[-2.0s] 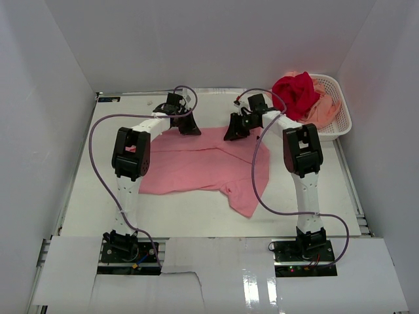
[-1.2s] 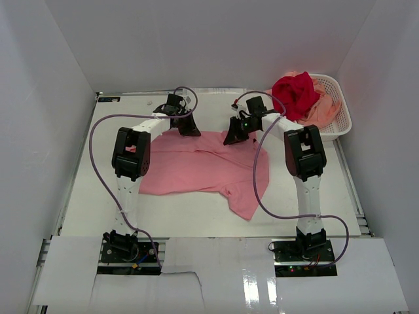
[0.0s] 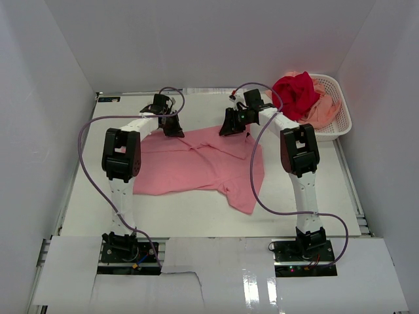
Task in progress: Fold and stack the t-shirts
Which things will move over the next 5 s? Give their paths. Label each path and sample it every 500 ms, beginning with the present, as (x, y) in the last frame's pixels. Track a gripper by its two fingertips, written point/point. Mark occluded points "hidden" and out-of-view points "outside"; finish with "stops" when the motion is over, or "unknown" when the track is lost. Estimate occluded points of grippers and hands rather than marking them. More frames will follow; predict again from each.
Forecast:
pink t-shirt: (197, 164) (197, 164) (197, 164) (197, 164) (197, 163) (197, 163) (197, 163) (197, 163) (197, 162) (199, 159) (205, 152)
robot's left gripper: (184, 136)/(184, 136) (184, 136)/(184, 136) (185, 136)/(185, 136) (185, 136)/(185, 136) (186, 137)/(186, 137) (186, 137)/(186, 137) (187, 137)/(187, 137) (191, 113)/(191, 113) (153, 130)/(153, 130) (153, 141)/(153, 141) (149, 133)/(149, 133)
robot's right gripper: (220, 134)/(224, 134) (218, 136)/(222, 136) (218, 135)/(218, 135) (218, 143)/(218, 143) (215, 151)/(215, 151) (211, 157)/(212, 157) (216, 118)/(219, 118) (229, 127)/(233, 126) (237, 128)/(237, 128) (242, 125)/(242, 125) (253, 119)/(254, 119)

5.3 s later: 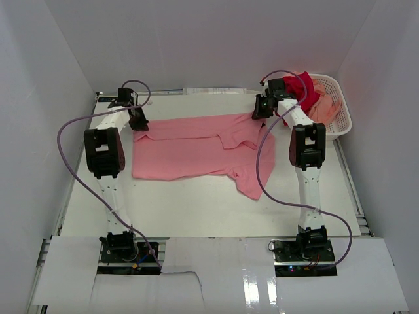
robot's left gripper: (147, 129)/(147, 129) (131, 106)/(131, 106) (114, 138)/(131, 128) (123, 162)/(138, 150) (121, 168)/(134, 152) (121, 166)/(133, 151) (122, 169)/(134, 153) (123, 171)/(134, 155) (123, 171)/(134, 155) (123, 171)/(134, 156) (125, 177)/(136, 161)
robot's right gripper: (253, 117)/(255, 117) (252, 104)/(260, 105) (254, 158)/(263, 158) (255, 202)/(265, 202) (255, 203)/(264, 203) (253, 197)/(260, 198) (252, 196)/(257, 196) (250, 196)/(255, 195) (253, 198)/(260, 198) (254, 198)/(258, 198) (255, 197)/(255, 197)

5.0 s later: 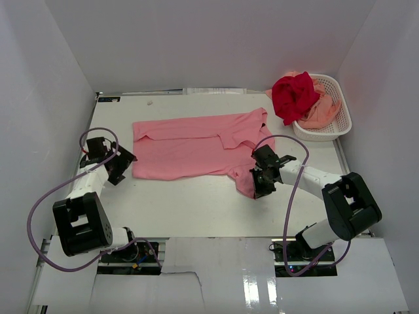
robot's left gripper: (124, 176)/(135, 160) (128, 180)/(136, 168) (135, 173)/(135, 173) (138, 153)/(138, 153) (136, 163)/(142, 151) (132, 166)/(139, 155) (130, 175)/(135, 165) (134, 182)/(138, 172) (136, 183)/(139, 175) (137, 179)/(139, 173) (137, 165)/(137, 165)

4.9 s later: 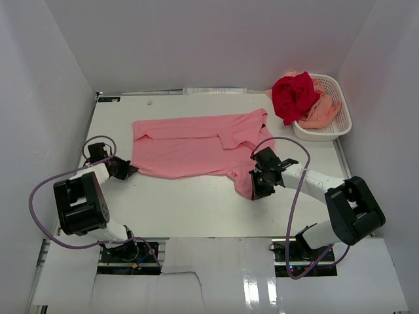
robot's left gripper: (137, 168)/(137, 168) (142, 146)/(142, 146) (143, 146)/(148, 134) (139, 147)/(141, 143) (142, 154)/(144, 150) (143, 151)/(144, 148) (142, 151)/(144, 147) (143, 152)/(145, 148) (144, 148)/(144, 148) (141, 143)/(141, 143) (142, 164)/(142, 164)
robot's right gripper: (253, 198)/(253, 198) (252, 199)/(252, 199) (252, 199)/(252, 199) (250, 200)/(250, 200) (250, 200)/(250, 200) (250, 200)/(250, 200) (250, 200)/(250, 200) (250, 200)/(250, 200) (250, 200)/(250, 200) (251, 200)/(251, 200) (258, 207)/(258, 207)

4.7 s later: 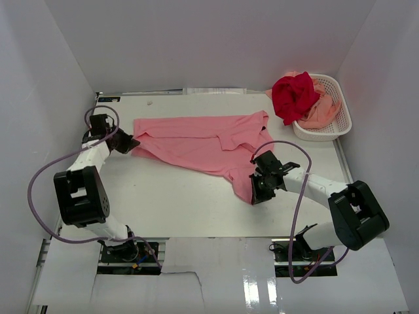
pink t-shirt: (212, 146) (211, 154) (208, 154) (206, 151) (206, 147) (205, 144) stops
robot's left gripper: (139, 143)/(139, 143) (142, 169)/(142, 169) (133, 166)/(133, 166) (132, 163)/(132, 163) (129, 151)/(129, 151) (129, 147)/(129, 147) (130, 140)/(130, 140) (134, 134)/(134, 134) (134, 134)/(134, 134) (134, 134)/(134, 134) (131, 132)/(134, 128)
robot's right gripper: (253, 203)/(253, 203) (259, 207)/(259, 207) (258, 192)/(258, 192) (263, 166)/(263, 166) (269, 149)/(269, 149) (267, 140)/(267, 140) (264, 133)/(264, 133) (265, 123)/(265, 123) (264, 124)/(264, 124) (259, 120)/(261, 120) (255, 125)/(264, 127)

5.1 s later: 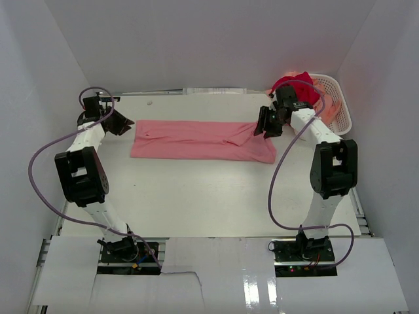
robot's left gripper: (131, 126)/(134, 122) (163, 124)/(166, 121) (180, 132)/(183, 130) (177, 143)/(180, 141) (176, 139)/(180, 137) (192, 144)/(197, 142) (190, 148)/(195, 146) stops
robot's right gripper: (255, 135)/(264, 137) (256, 155)/(257, 155) (256, 161)/(256, 161) (259, 162)/(259, 163) (253, 153)/(260, 154) (242, 144)/(248, 142) (243, 148)/(245, 147) (241, 141)/(241, 141) (230, 129)/(235, 127) (239, 133)/(245, 130) (240, 139)/(240, 139)

